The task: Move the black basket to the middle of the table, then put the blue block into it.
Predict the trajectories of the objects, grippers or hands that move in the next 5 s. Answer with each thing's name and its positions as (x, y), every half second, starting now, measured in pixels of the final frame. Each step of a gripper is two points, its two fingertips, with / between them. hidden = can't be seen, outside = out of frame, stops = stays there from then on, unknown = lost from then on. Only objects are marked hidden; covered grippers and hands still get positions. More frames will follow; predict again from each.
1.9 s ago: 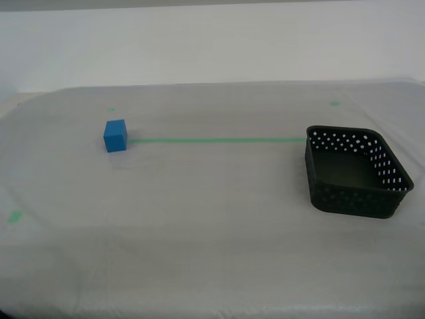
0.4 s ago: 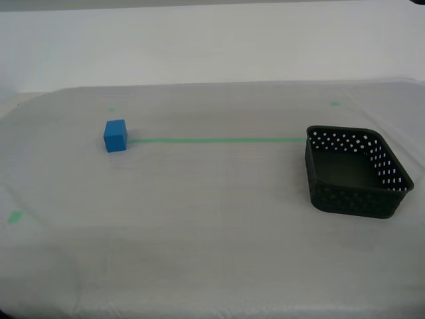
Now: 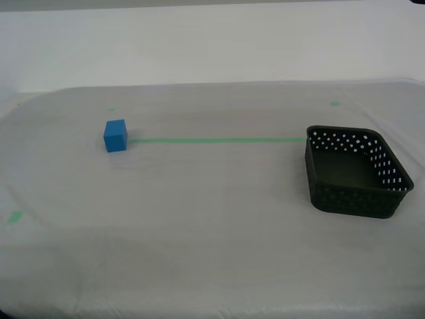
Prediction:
right gripper: outside outside outside outside outside (417, 62)/(424, 65) (404, 72)/(424, 77) (386, 96)/(424, 101) (377, 121)/(424, 127) (375, 136)/(424, 142) (367, 151)/(419, 157)

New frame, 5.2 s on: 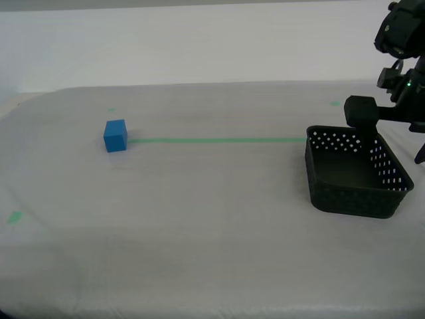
black perforated basket: (357, 172) (357, 172) (357, 172) (357, 172) (358, 172) (358, 155) (357, 126) (348, 100) (324, 82) (300, 64) (279, 46)
right gripper: (363, 157)/(416, 163) (361, 162)/(411, 168) (359, 168)/(405, 173) (367, 170)/(393, 172) (375, 170)/(385, 171) (379, 153)/(383, 153) (380, 123)/(384, 124) (373, 99)/(377, 100) (350, 84)/(354, 85) (327, 70)/(332, 71) (308, 54)/(312, 55)

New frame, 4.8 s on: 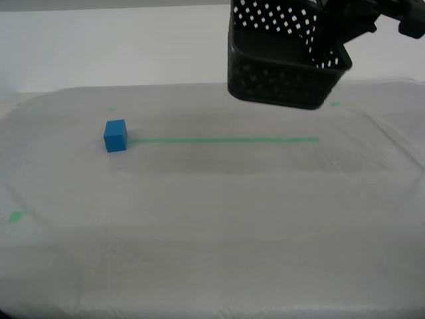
black perforated basket: (284, 52) (269, 35) (249, 38) (234, 54) (226, 73) (229, 87) (236, 98) (232, 110) (228, 123) (227, 132) (229, 135)
right gripper: (312, 60)/(317, 61) (298, 42)/(303, 44) (280, 45)/(285, 47) (264, 60)/(269, 61) (257, 74)/(261, 75) (258, 86)/(262, 87) (262, 96)/(267, 97) (257, 109)/(262, 110) (253, 121)/(257, 122) (252, 130)/(256, 131) (251, 132)/(260, 133)

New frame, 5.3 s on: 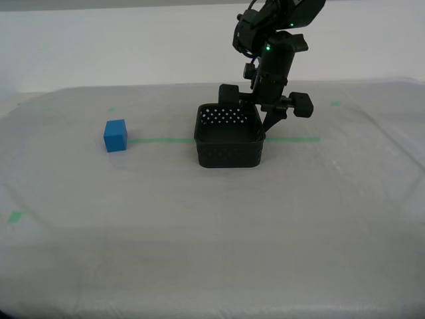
right gripper: (247, 132)/(264, 133) (242, 127)/(269, 129) (239, 120)/(275, 122) (245, 103)/(283, 104) (257, 81)/(298, 80) (277, 55)/(321, 52) (321, 52)/(370, 51) (355, 64)/(407, 64) (355, 76)/(405, 77) (354, 82)/(405, 82) (354, 82)/(405, 83)

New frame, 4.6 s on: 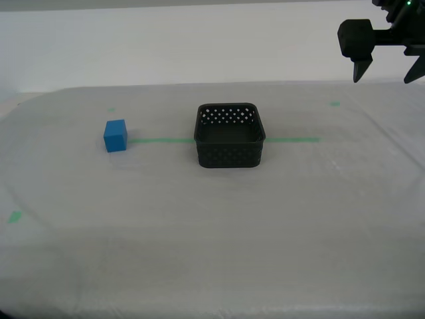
left gripper: outside outside outside outside outside (27, 13)/(30, 11) (27, 29)/(31, 27) (39, 49)/(43, 47) (62, 64)/(66, 63) (87, 67)/(91, 66) (97, 65)/(101, 64)

